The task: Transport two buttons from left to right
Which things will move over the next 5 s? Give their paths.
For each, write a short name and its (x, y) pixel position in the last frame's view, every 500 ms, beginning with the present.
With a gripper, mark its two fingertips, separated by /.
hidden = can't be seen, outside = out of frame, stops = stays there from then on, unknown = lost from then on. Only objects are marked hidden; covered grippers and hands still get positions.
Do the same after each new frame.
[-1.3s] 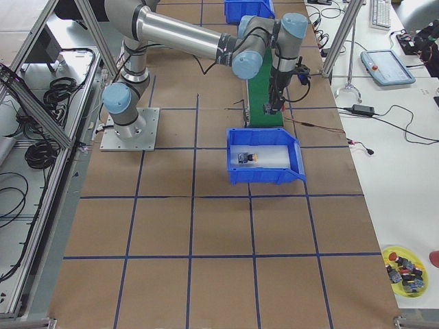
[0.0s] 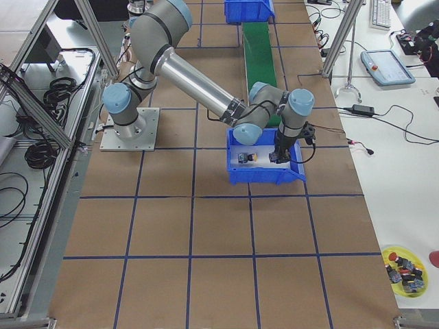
robot's right gripper: (277, 155)/(279, 163) (269, 154)/(270, 162) (268, 156)/(270, 165) (271, 145)/(275, 162) (268, 119)/(270, 138) (259, 70)/(264, 86) (241, 48)/(243, 61) (234, 45)/(235, 59) stops

